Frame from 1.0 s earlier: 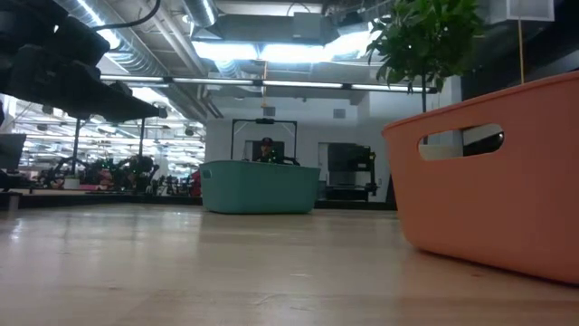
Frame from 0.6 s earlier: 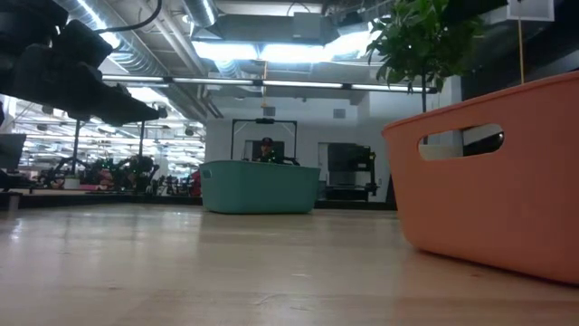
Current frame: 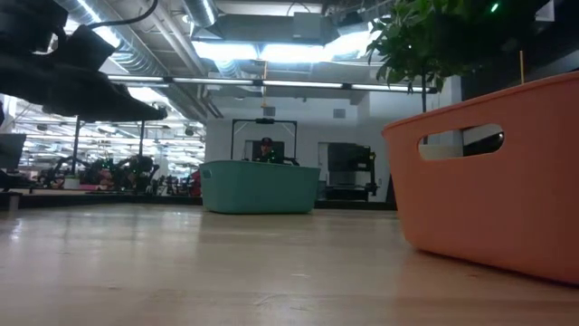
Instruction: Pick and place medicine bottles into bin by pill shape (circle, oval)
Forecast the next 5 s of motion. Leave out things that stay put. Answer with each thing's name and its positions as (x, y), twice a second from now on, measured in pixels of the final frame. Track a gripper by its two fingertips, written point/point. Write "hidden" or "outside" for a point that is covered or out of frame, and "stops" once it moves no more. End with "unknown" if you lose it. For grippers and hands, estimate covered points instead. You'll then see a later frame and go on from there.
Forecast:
robot's left gripper: (163, 117)/(158, 118) (164, 117)/(160, 119) (163, 119)/(161, 117) (164, 106)/(158, 97) (164, 123)/(157, 114) (164, 128)/(159, 121) stops
robot's right gripper: (442, 53)/(454, 53) (377, 71)/(382, 75) (404, 72)/(407, 78) (420, 68)/(421, 74) (419, 68)/(421, 74) (429, 63)/(429, 71) (438, 67)/(435, 73) (444, 75)/(441, 82) (453, 75)/(446, 83) stops

